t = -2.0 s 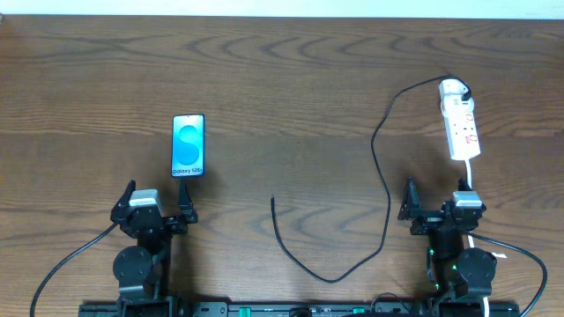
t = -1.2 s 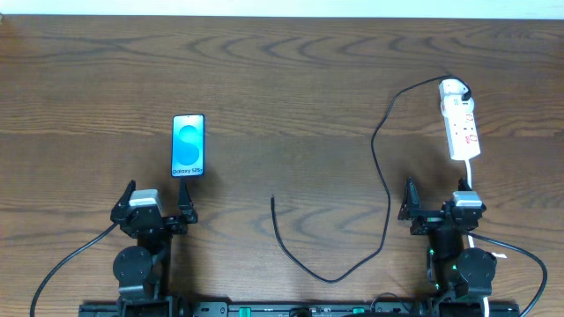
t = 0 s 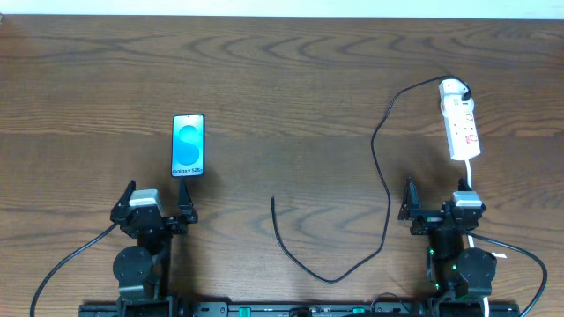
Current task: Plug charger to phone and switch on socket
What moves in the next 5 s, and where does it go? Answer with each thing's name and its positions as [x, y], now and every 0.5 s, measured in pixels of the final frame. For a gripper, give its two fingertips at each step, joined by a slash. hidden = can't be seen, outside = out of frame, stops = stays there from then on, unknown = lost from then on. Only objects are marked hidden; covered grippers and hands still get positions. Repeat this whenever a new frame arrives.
robot's left gripper: [136, 182]/[182, 179] [136, 182]/[182, 179] [136, 182]/[182, 179] [138, 183]/[184, 180] [136, 174]/[182, 171] [137, 160]/[183, 158] [138, 149]/[184, 147] [135, 145]/[181, 143] [138, 135]/[184, 135] [148, 123]/[191, 124] [152, 127]/[193, 127]

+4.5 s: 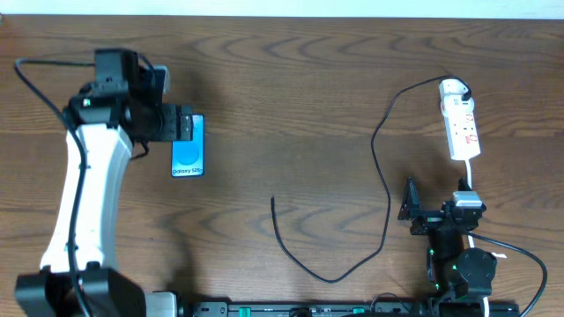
robot's left gripper: [148, 123]/[191, 124] [152, 127]/[193, 127] [154, 127]/[195, 128] [161, 134]/[196, 133] [162, 135]/[201, 132] [156, 134]/[196, 133] [162, 128]/[202, 128] [167, 136]/[206, 136] [167, 136]/[206, 135] [169, 140]/[207, 140] [170, 143]/[208, 142]

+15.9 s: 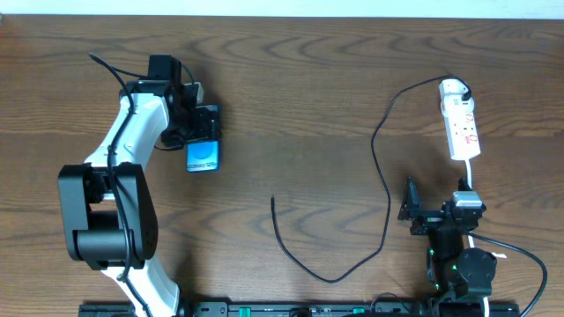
blue-screen smartphone: [204, 138] [240, 129] [258, 112] [259, 97] [261, 86] [254, 85] stops
robot's left gripper: [192, 138]/[219, 135] [235, 132]/[254, 122] [254, 120]/[262, 96] [257, 107]/[260, 77] [260, 98]/[260, 65] [254, 96]/[253, 62] stops

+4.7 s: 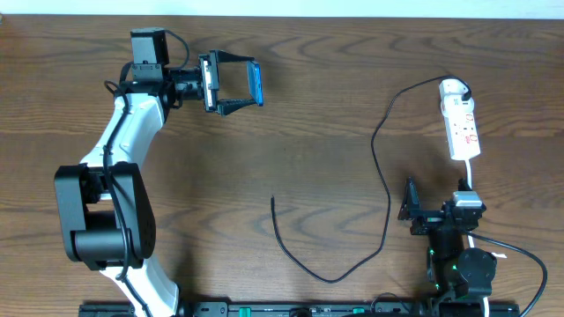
blue-screen smartphone: [255, 84] [255, 84] [255, 84] [255, 84] [255, 84] [254, 82] [254, 80] [253, 78] [253, 76] [252, 72] [252, 67]
robot's left gripper: [255, 96]/[253, 60] [255, 96]/[253, 60] [255, 96]/[253, 60] [255, 96]/[253, 60] [255, 96]/[253, 60] [255, 96]/[253, 60] [255, 92]/[252, 57] [253, 89]/[253, 58] [251, 84]/[254, 60] [250, 80]/[254, 59] [250, 73]/[253, 55]

